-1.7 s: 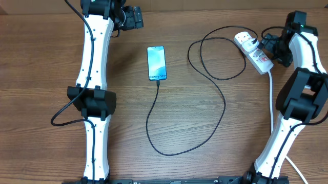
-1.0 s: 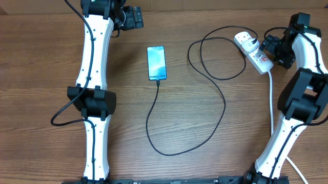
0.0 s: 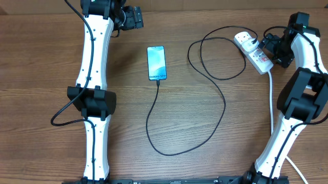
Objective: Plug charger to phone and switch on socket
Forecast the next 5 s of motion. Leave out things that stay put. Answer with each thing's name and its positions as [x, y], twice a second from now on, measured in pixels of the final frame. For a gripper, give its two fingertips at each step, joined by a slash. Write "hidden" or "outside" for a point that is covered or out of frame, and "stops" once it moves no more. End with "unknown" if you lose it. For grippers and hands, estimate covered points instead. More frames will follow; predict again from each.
robot's right gripper: [259, 49]/[276, 62] [258, 50]/[275, 63] [255, 55]/[272, 70] [255, 53]/[283, 67] [252, 81]/[282, 94] [252, 80]/[282, 93] [239, 114]/[266, 112] [234, 107]/[262, 102] [229, 105]/[256, 100] stops

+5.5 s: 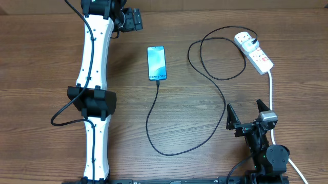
robot's left gripper: [115, 30]/[139, 25] [118, 38]/[143, 35] [94, 62]/[121, 57] [67, 87]/[95, 78] [66, 97]/[95, 88] [68, 105]/[96, 98] [74, 110]/[101, 103] [75, 111]/[102, 106] stops

